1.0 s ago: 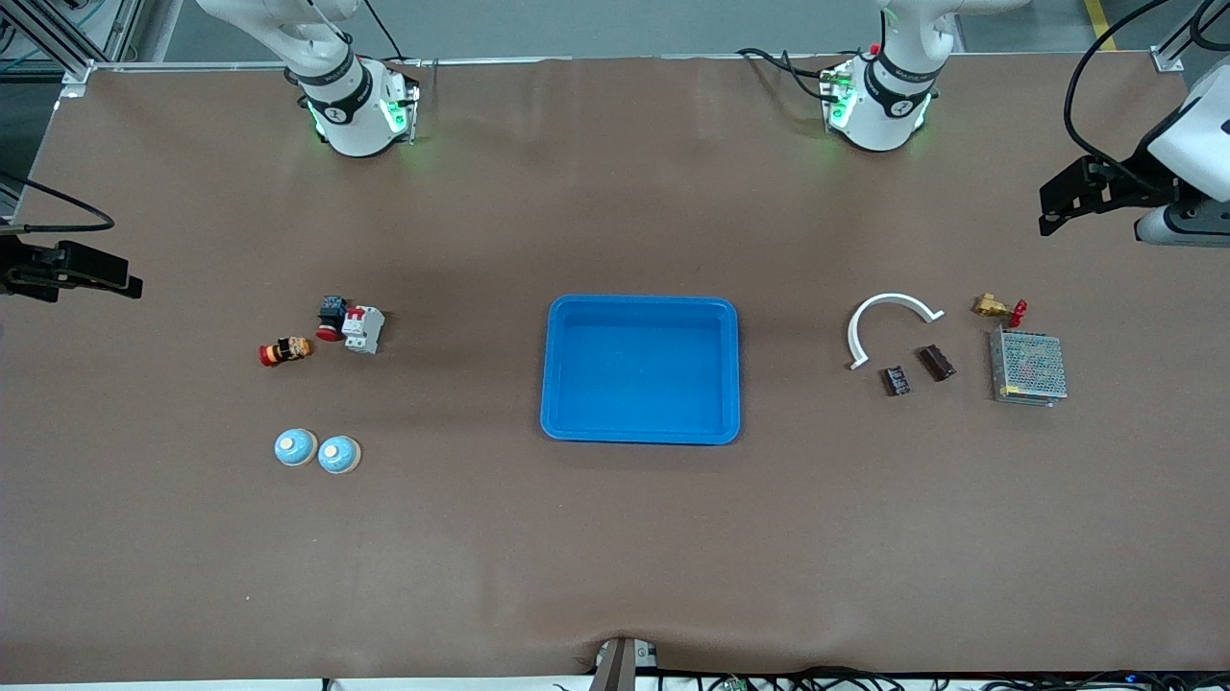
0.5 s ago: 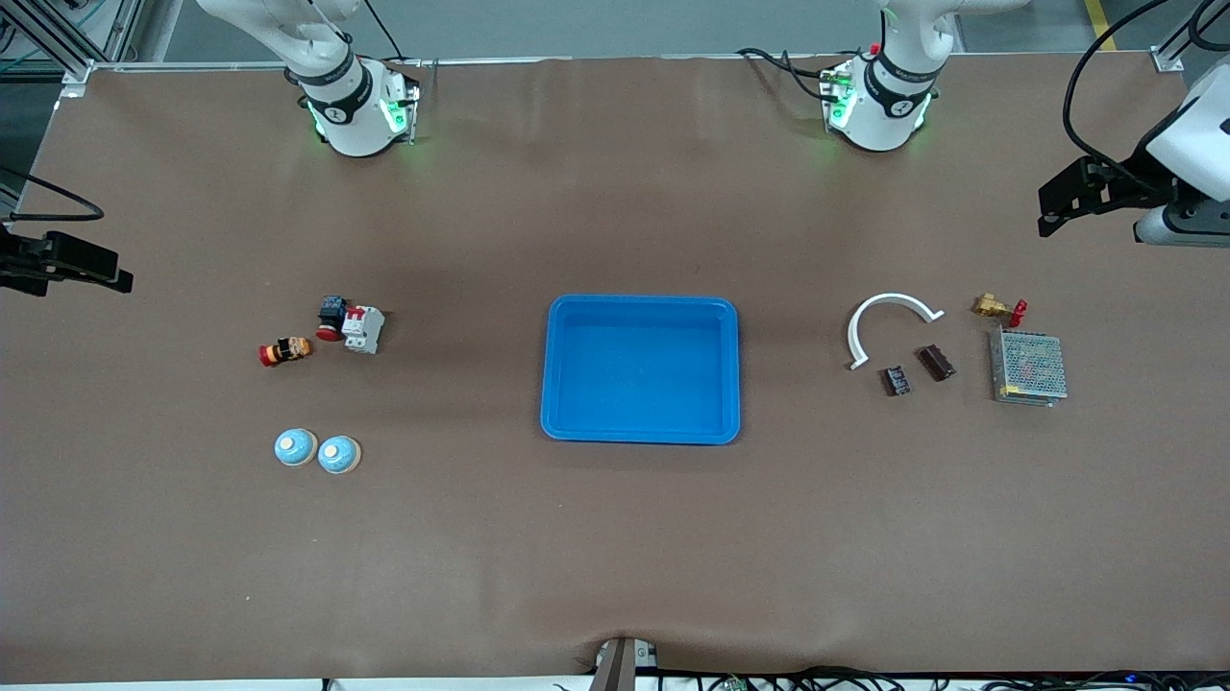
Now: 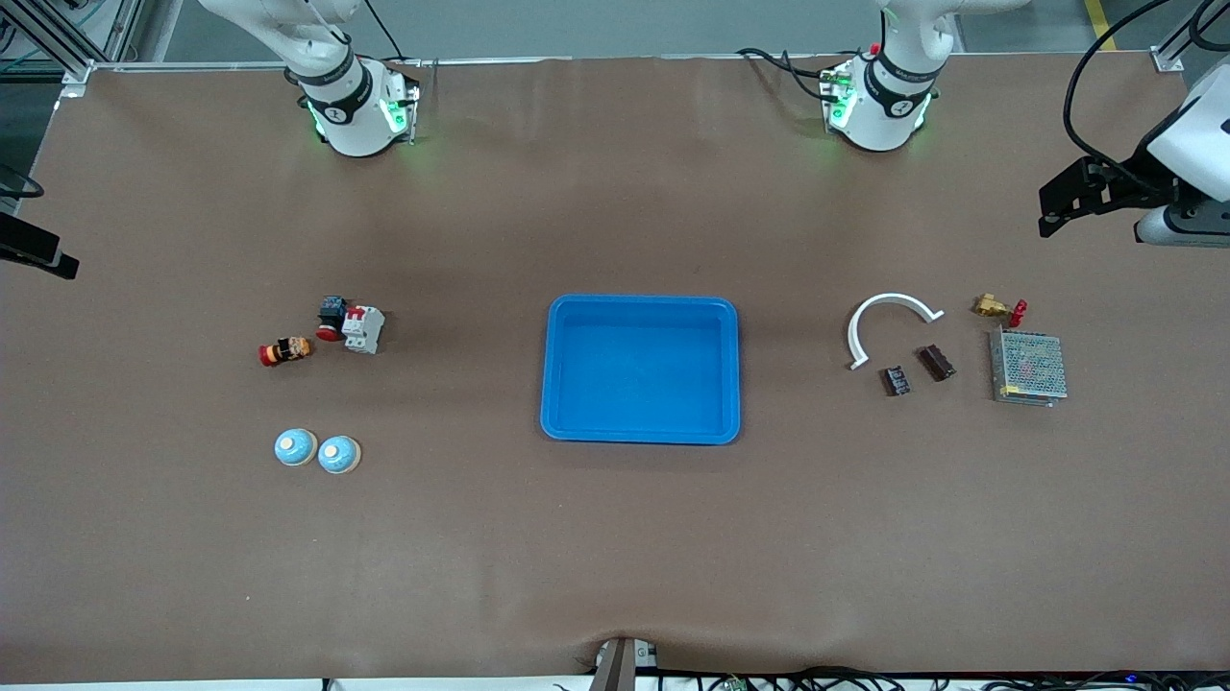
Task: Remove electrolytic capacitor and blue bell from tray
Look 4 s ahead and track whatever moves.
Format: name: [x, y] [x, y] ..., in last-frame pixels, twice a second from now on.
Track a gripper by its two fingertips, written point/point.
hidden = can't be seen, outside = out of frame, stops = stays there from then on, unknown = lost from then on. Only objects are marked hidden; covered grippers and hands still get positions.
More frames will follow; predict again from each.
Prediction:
robot's right gripper: outside/[75, 271] [4, 275]/[83, 277] [22, 268]/[99, 269] [23, 267]/[101, 268] [23, 267]/[101, 268] [26, 265]/[103, 266] [32, 266]/[110, 265] [47, 267]/[125, 265] [48, 267]/[125, 265]

